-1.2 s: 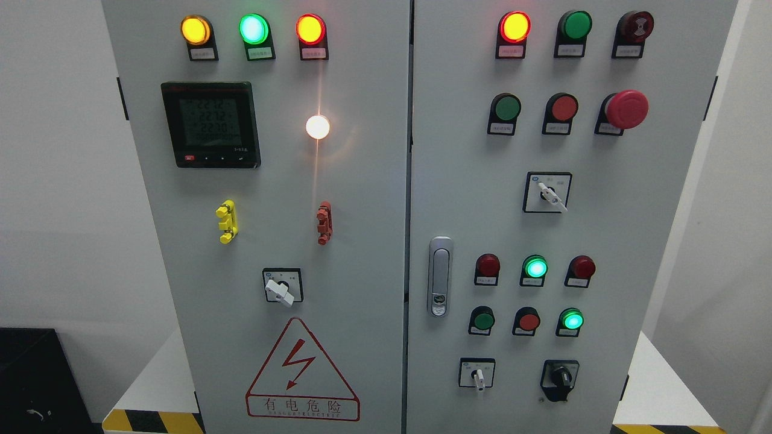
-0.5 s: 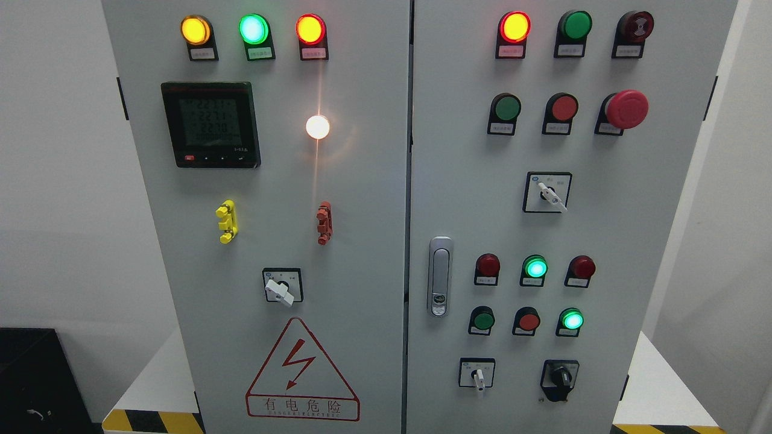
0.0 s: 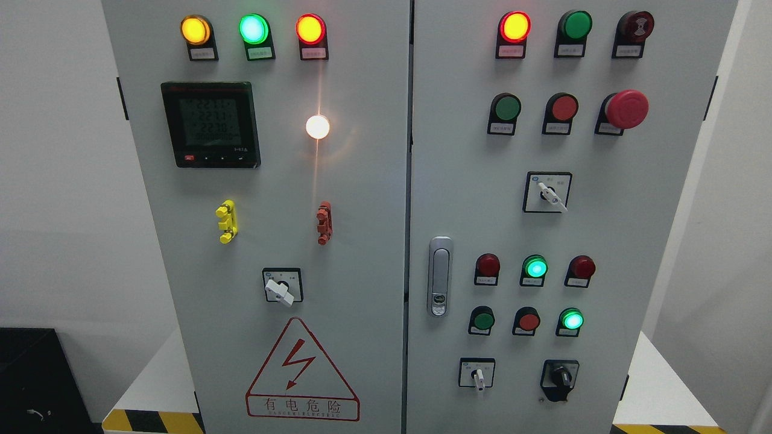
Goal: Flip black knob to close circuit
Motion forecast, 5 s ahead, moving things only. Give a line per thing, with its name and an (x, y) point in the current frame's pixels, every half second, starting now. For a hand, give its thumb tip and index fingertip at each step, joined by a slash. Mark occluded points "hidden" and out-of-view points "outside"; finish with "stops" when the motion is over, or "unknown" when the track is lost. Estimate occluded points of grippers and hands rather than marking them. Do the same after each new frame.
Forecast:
five-fingered robot hand: outside outside outside outside outside outside outside outside (527, 427)/(581, 420) (533, 411)/(586, 405) (537, 400)/(590, 395)

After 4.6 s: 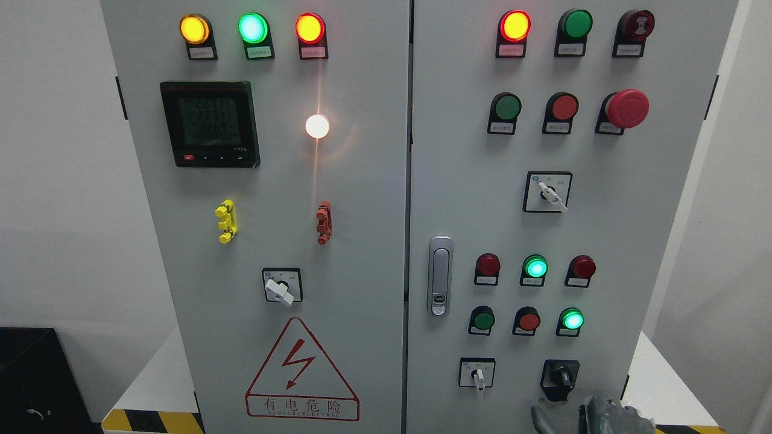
five-fingered robot hand: (534, 407)/(587, 401) (537, 397)/(590, 393) (541, 394)/(594, 390) (544, 391)/(598, 388) (548, 390)/(601, 386) (554, 391)/(608, 386) (560, 394)/(614, 387) stops

